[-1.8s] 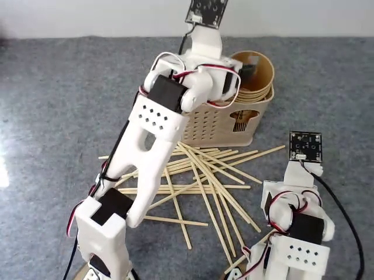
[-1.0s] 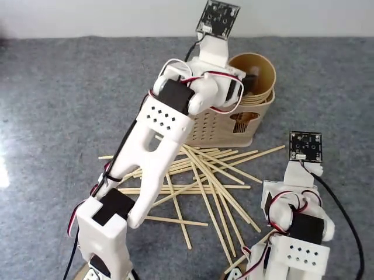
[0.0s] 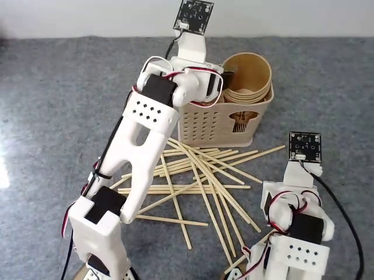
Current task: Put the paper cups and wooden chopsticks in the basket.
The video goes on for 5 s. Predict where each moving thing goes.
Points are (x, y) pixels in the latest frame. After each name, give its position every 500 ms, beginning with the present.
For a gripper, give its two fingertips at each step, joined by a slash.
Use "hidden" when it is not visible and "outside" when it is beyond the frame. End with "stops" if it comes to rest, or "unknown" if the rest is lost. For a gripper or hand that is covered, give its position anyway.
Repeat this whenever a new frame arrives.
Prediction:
left gripper: (231, 75)/(217, 73) (242, 71)/(228, 69) (271, 88)/(256, 83) (270, 98)/(256, 91) (263, 90)/(247, 82) (259, 84)/(237, 72) (243, 78)/(224, 71) (192, 77)/(173, 74) (178, 114)/(161, 108) (164, 150)/(149, 141) (156, 173)/(142, 162)

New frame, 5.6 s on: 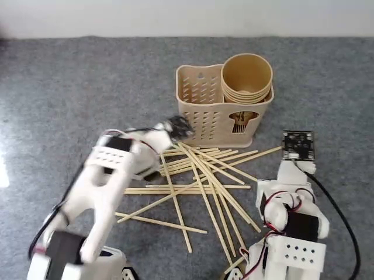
wooden chopstick: (212, 213) (212, 213) (212, 213) (212, 213) (212, 213) (212, 206) (209, 194) (198, 168) (207, 187) (214, 202) (214, 202)
wooden chopstick: (218, 206) (218, 206) (218, 206) (218, 206) (218, 206) (217, 202) (214, 195) (209, 180) (213, 191) (216, 199) (216, 199)
wooden chopstick: (165, 199) (165, 199) (165, 199) (165, 199) (165, 199) (163, 197) (163, 195) (168, 191) (171, 198) (174, 204) (174, 204)
wooden chopstick: (199, 160) (199, 160) (199, 160) (199, 160) (199, 160) (188, 163) (175, 161) (162, 137) (168, 153) (172, 165) (172, 165)
wooden chopstick: (215, 160) (215, 160) (215, 160) (215, 160) (215, 160) (200, 160) (186, 160) stops
wooden chopstick: (215, 184) (215, 184) (215, 184) (215, 184) (215, 184) (210, 184) (205, 182) (206, 176) (205, 180) (205, 184) (205, 184)
wooden chopstick: (198, 187) (198, 187) (198, 187) (198, 187) (198, 187) (198, 187) (198, 185) (200, 174) (195, 180) (191, 185) (189, 186)
left gripper: (157, 176)/(143, 166) (100, 168)/(85, 164) (92, 183)/(79, 182) (95, 187)/(83, 187) stops
right gripper: (273, 192)/(285, 192) (245, 190)/(259, 187) (222, 195)/(240, 184) (207, 197)/(227, 182) (199, 197)/(221, 182) (199, 193)/(214, 183) (201, 187)/(208, 181) (202, 177)/(207, 172) (202, 186)/(214, 176) (202, 193)/(219, 178) (200, 193)/(219, 178)

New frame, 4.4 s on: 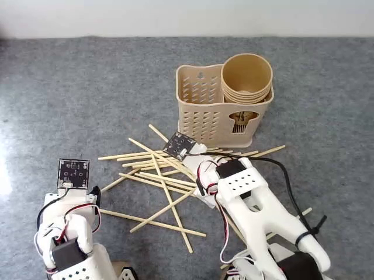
wooden chopstick: (214, 202) (214, 202) (214, 201) (214, 198) (217, 185) (219, 139) (213, 76) (213, 49) (204, 50) (191, 81) (190, 91)
wooden chopstick: (216, 199) (216, 199) (216, 199) (214, 194) (216, 178) (221, 139) (216, 83) (214, 54) (204, 58) (196, 82) hidden
wooden chopstick: (174, 204) (174, 204) (171, 205) (172, 214) (177, 219) (176, 215) (178, 219) stops
wooden chopstick: (205, 184) (205, 184) (204, 184) (202, 181) (205, 171) (204, 162) (197, 160) stops
wooden chopstick: (220, 187) (220, 187) (223, 195) (223, 199) (215, 182) (214, 176) stops
wooden chopstick: (192, 184) (189, 186) (188, 187) (192, 184) (197, 169) (195, 160) (198, 170) stops
right gripper: (202, 192)/(219, 178) (200, 193)/(219, 178) (199, 192)/(213, 181) (198, 185)/(205, 179) (204, 166)/(210, 161) (214, 128)/(220, 124) (209, 74)/(217, 71) (203, 33)/(213, 30) (195, 42)/(206, 41) (202, 62)/(220, 59) (210, 112)/(230, 105)

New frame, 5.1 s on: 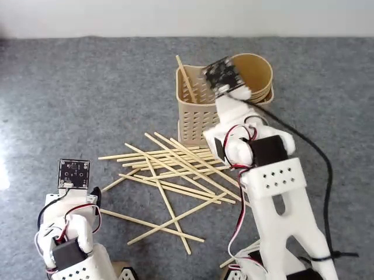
wooden chopstick: (186, 163) (186, 163) (186, 163) (186, 163) (185, 162) (183, 155) (178, 141) (175, 115) (173, 84) (180, 62) (187, 41)
wooden chopstick: (197, 160) (197, 160) (197, 161) (195, 161) (194, 165) (201, 173) (206, 174) (205, 155) hidden hidden hidden
wooden chopstick: (214, 174) (214, 174) (214, 174) (210, 172) (202, 172) (204, 179) (206, 183) (200, 184) (199, 184) (202, 184) (202, 184)
wooden chopstick: (198, 170) (198, 170) (197, 171) (192, 175) (191, 175) (194, 168) (197, 156) (195, 134) (193, 170) (185, 232) (185, 232)
wooden chopstick: (239, 162) (239, 162) (239, 162) (239, 162) (234, 162) (211, 158) (199, 149) (202, 130) (193, 163) stops
right gripper: (212, 124)/(231, 116) (196, 158)/(215, 147) (189, 173)/(207, 159) (187, 173)/(203, 160) (187, 167)/(194, 160) (186, 161)/(193, 155) (185, 150)/(191, 145) (186, 133)/(192, 128) (188, 108)/(195, 103) (180, 70)/(188, 65) (177, 32)/(186, 27)

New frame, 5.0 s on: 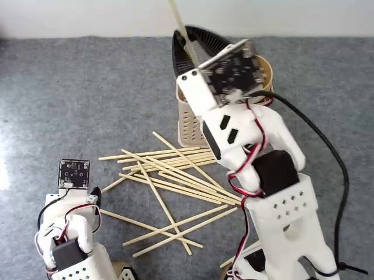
wooden chopstick: (169, 171) (169, 171) (169, 171) (169, 171) (169, 171) (169, 171) (168, 173) (166, 162) (163, 124) (158, 80) (182, 37)
wooden chopstick: (187, 41) (200, 24) (201, 60) (198, 87) (194, 86) stops
wooden chopstick: (202, 184) (202, 184) (202, 184) (202, 184) (203, 185) (206, 186) (198, 184) (192, 175) (195, 153) (196, 121) (197, 66)
wooden chopstick: (185, 232) (185, 232) (185, 232) (185, 232) (185, 232) (185, 232) (185, 232) (188, 240) (195, 260) (196, 264) (196, 264)
right gripper: (177, 32)/(186, 27) (190, 11)/(200, 7) (200, 23)/(212, 22) (205, 65)/(226, 64) (193, 129)/(211, 120) (169, 168)/(187, 154) (165, 177)/(179, 164) (168, 165)/(177, 156) (173, 138)/(180, 131) (168, 98)/(176, 91) (178, 38)/(190, 30)

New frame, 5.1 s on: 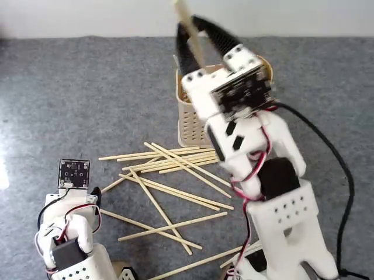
wooden chopstick: (188, 28) (190, 48) (191, 68) (192, 89) stops
wooden chopstick: (198, 54) (197, 65) (197, 77) (197, 89) stops
left gripper: (96, 188)/(84, 188) (96, 188)/(84, 188) (96, 188)/(84, 188) (96, 188)/(84, 188) (107, 195)/(93, 190) (116, 204)/(104, 190) (129, 222)/(120, 195) (147, 237)/(141, 205) (156, 242)/(153, 213) (160, 242)/(159, 219) (162, 235)/(162, 219)
right gripper: (181, 24)/(193, 17) (194, 56)/(209, 49) (208, 87)/(225, 81) (221, 119)/(241, 113) (254, 157)/(271, 157) (276, 183)/(291, 188) (280, 185)/(293, 192) stops

